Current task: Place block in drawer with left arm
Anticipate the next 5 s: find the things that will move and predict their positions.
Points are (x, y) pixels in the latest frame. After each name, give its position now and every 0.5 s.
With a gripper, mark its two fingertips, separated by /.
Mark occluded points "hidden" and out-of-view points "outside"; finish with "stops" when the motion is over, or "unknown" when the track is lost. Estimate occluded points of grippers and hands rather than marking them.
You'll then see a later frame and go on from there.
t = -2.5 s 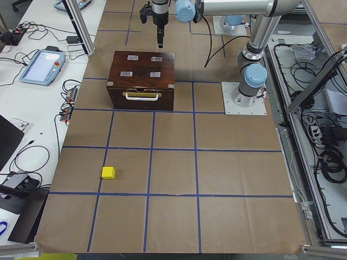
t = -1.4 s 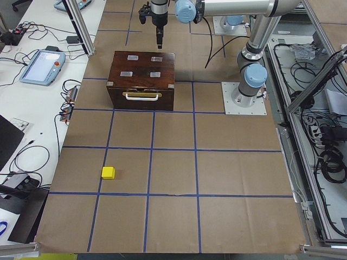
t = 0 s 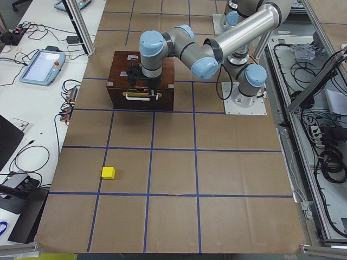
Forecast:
robot's left gripper: (153, 104)/(152, 89) (150, 106)/(151, 90) (149, 109)/(149, 93) (147, 113)/(148, 96) (147, 113)/(147, 97) (146, 114)/(147, 98) (145, 115)/(146, 100) (144, 116)/(145, 100) (143, 117)/(144, 102) (143, 120)/(143, 105) (143, 124)/(144, 108)

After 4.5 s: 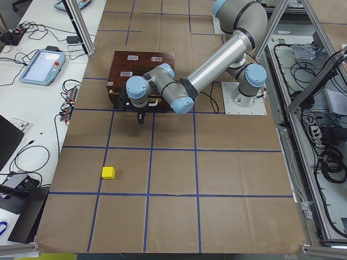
wooden drawer with white handle: (141, 98) (141, 100) (141, 101) (140, 102) (140, 103) stops
robot's left gripper: (143, 120)/(143, 105) (143, 124)/(144, 108) (143, 127)/(144, 111) (143, 129)/(144, 113) (144, 133)/(144, 117) (144, 137)/(144, 121) (144, 138)/(144, 122) (143, 137)/(144, 121) (141, 135)/(141, 119) (132, 137)/(133, 121) (117, 157)/(119, 138)

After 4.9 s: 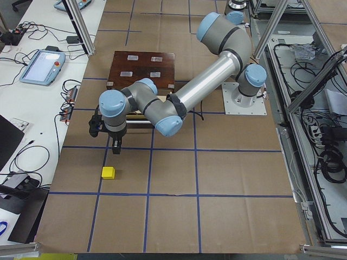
yellow block: (108, 173) hidden hidden hidden (108, 173) (107, 170) (105, 165) (112, 147) (125, 122) (130, 115) (133, 110)
robot's left gripper: (118, 152)/(120, 134) (110, 177)/(112, 158) (111, 182)/(113, 164) (112, 185)/(114, 167) (112, 184)/(114, 167) (112, 181)/(113, 171) (110, 175)/(112, 165) (118, 158)/(119, 147) (132, 130)/(131, 120) (140, 107)/(139, 98) (142, 106)/(140, 98)

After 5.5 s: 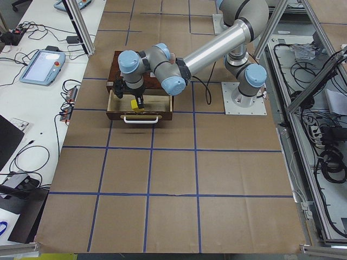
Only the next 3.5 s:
robot's left gripper: (142, 107)/(140, 98) (140, 106)/(138, 92) (143, 99)/(140, 85) (144, 74)/(141, 61) (155, 54)/(153, 42) (163, 50)/(162, 39) stops

